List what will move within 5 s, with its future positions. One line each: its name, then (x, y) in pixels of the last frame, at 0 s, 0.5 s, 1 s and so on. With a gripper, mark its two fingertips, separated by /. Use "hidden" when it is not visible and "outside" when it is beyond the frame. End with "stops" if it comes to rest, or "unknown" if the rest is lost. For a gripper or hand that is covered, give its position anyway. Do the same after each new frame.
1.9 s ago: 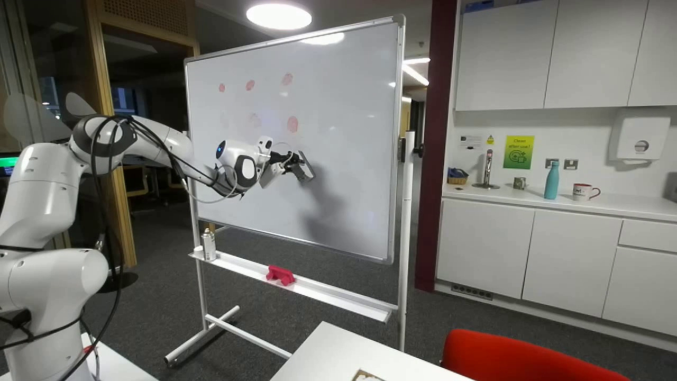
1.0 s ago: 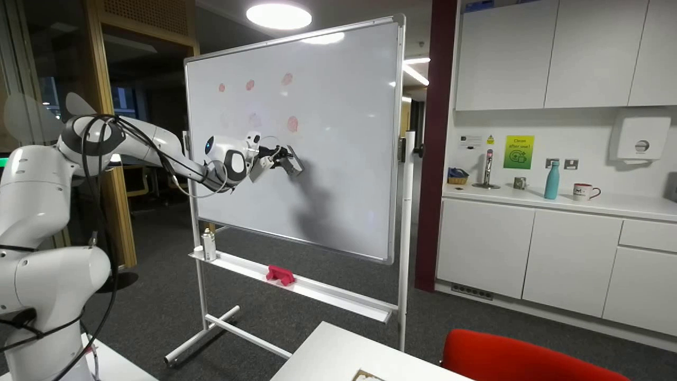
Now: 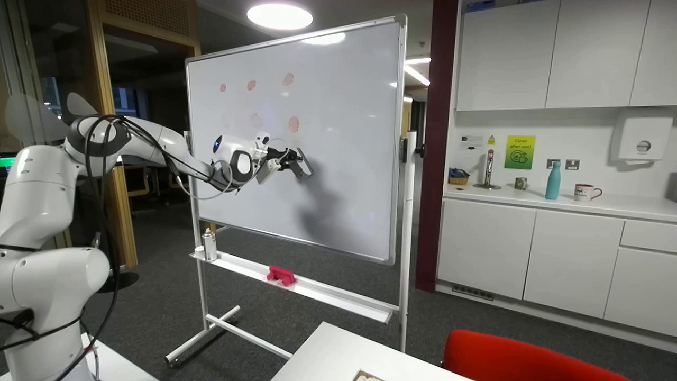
grey whiteboard eraser: (300, 164) (302, 166) (298, 165) (288, 161) (290, 160) (298, 161) (305, 160) (314, 159) (309, 159) (298, 161) (284, 164)
gripper: (302, 160)/(295, 167) (304, 162)/(297, 169) (301, 161)/(294, 168) (289, 155)/(283, 163) (289, 155)/(282, 162) (298, 154)/(292, 163) (305, 153)/(300, 163) (313, 153)/(308, 162) (309, 153)/(304, 162) (297, 154)/(292, 163) (283, 157)/(278, 167)

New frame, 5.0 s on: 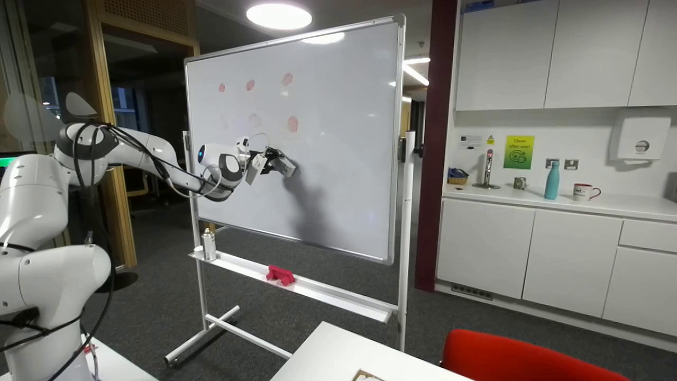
grey whiteboard eraser: (284, 164) (284, 163) (296, 156) (308, 149) (314, 148) (308, 152) (295, 157) (283, 162) (275, 167) (265, 176) (253, 187)
gripper: (283, 157)/(278, 167) (284, 157)/(279, 166) (291, 150)/(287, 160) (308, 136)/(304, 148) (311, 140)/(307, 151) (307, 144)/(303, 155) (295, 150)/(291, 161) (283, 156)/(278, 166) (276, 160)/(271, 170) (264, 172)/(258, 181) (255, 184)/(248, 193)

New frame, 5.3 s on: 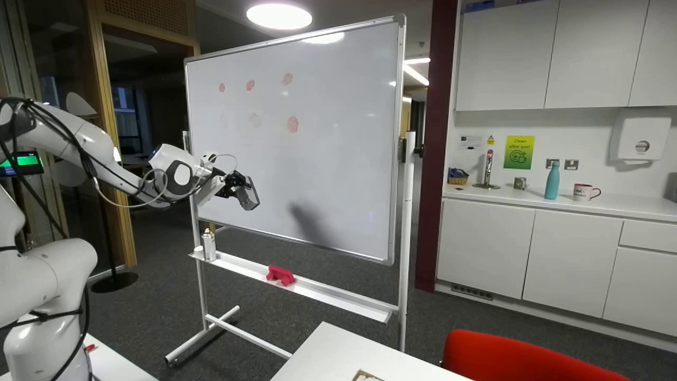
grey whiteboard eraser: (246, 193) (243, 194) (250, 198) (257, 202) (261, 204) (265, 209) (277, 221) (293, 237) (297, 256) (297, 261) (297, 266)
gripper: (251, 188)/(242, 196) (245, 189)/(236, 195) (249, 191)/(240, 196) (263, 196)/(254, 197) (267, 205)/(259, 202) (267, 207)/(259, 204) (281, 222)/(275, 217) (296, 241)/(291, 234) (302, 259)/(295, 254) (303, 264)/(296, 260) (303, 265)/(295, 261)

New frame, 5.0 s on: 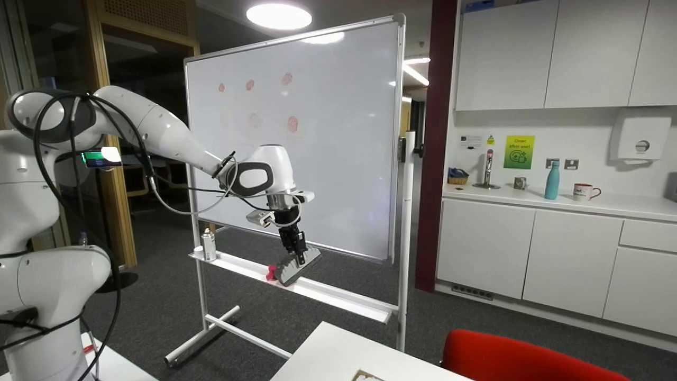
grey whiteboard eraser: (297, 266) (301, 278) (308, 292) (315, 303) (317, 314) (320, 325) (323, 336) (323, 342) stops
gripper: (303, 265)/(295, 261) (307, 276)/(297, 273) (318, 295)/(306, 291) (322, 299)/(310, 296) (326, 312)/(312, 309) (330, 323)/(316, 319) (334, 335)/(320, 331) (331, 340)/(317, 336) (330, 340)/(315, 337) stops

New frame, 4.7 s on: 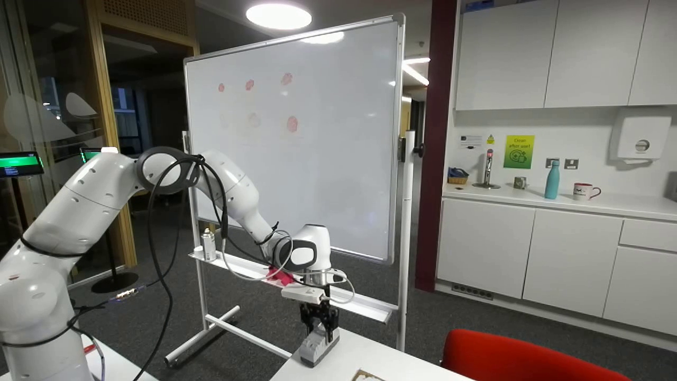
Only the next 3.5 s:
gripper: (329, 342)/(313, 338) (334, 340)/(312, 334) (330, 328)/(307, 326) (310, 316)/(287, 316) (304, 308)/(283, 309) stops

